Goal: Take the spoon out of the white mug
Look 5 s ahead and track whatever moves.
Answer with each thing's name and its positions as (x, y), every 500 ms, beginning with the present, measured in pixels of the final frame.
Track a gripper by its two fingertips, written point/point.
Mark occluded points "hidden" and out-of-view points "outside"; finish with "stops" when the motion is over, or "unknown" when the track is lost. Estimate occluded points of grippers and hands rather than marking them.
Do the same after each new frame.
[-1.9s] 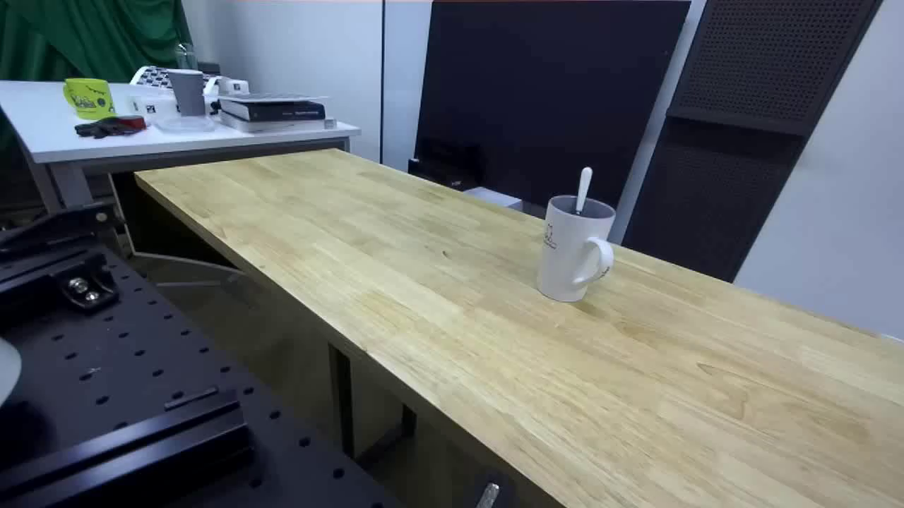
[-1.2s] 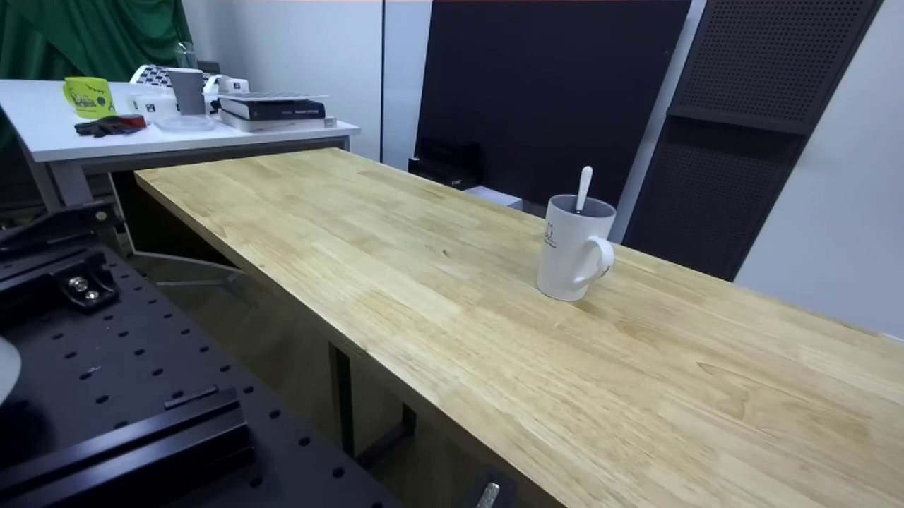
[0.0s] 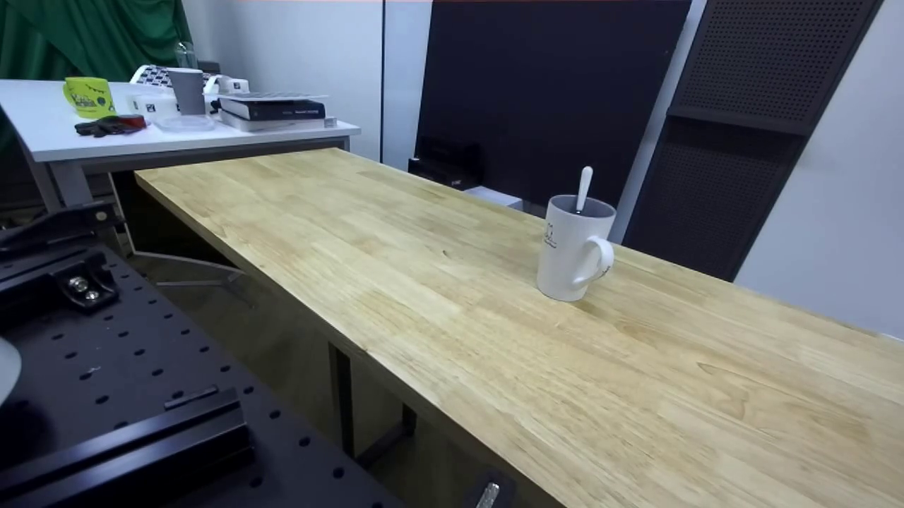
black two-finger gripper: outside outside outside (520, 16)/(591, 18) (521, 17)/(593, 19) (557, 24)/(634, 29) (577, 48)/(651, 55) (571, 77)/(639, 87) (563, 109)/(629, 122) (560, 134)/(623, 149) (558, 151)/(619, 168)

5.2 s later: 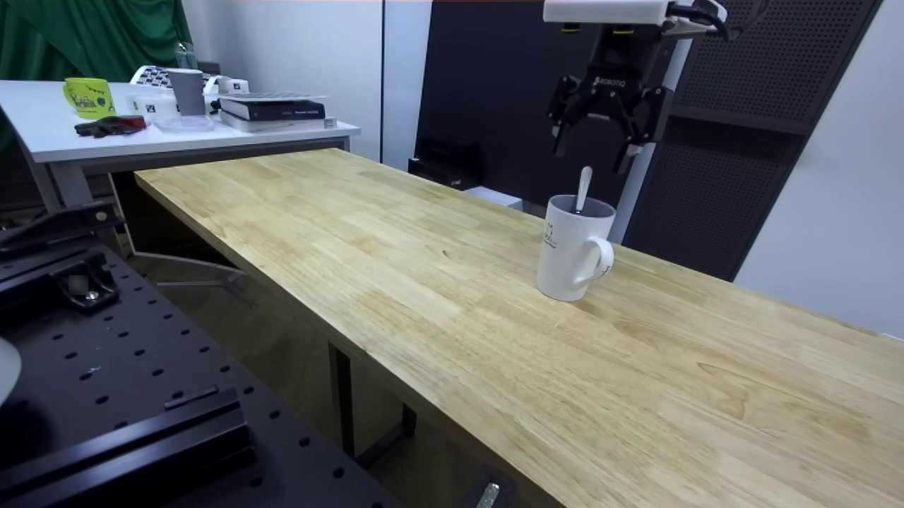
metal spoon with white handle: (575, 229) (575, 229) (575, 229) (570, 226) (574, 194) (587, 134) (565, 38) (483, 68) (438, 132) (414, 177) (410, 192)
black two-finger gripper: (557, 155)/(617, 174) (554, 167)/(614, 184) (557, 176)/(603, 192) (575, 180)/(591, 185) (586, 150)/(596, 153) (598, 85)/(609, 88) outside (479, 35)/(489, 40) (457, 97)/(466, 101) (439, 144)/(447, 150) (436, 162)/(444, 169)

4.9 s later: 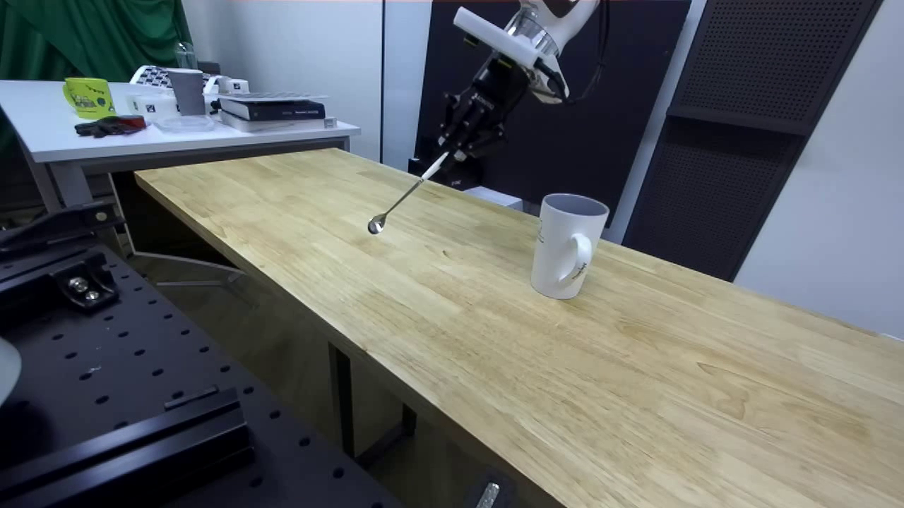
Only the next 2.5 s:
metal spoon with white handle: (410, 190) (414, 200) (412, 213) (414, 218) (414, 243) (414, 243)
black two-finger gripper: (435, 161)/(444, 168) (439, 170)/(448, 177) (438, 183)/(446, 192) (438, 188)/(450, 197) (446, 171)/(477, 190) (472, 128)/(515, 147)

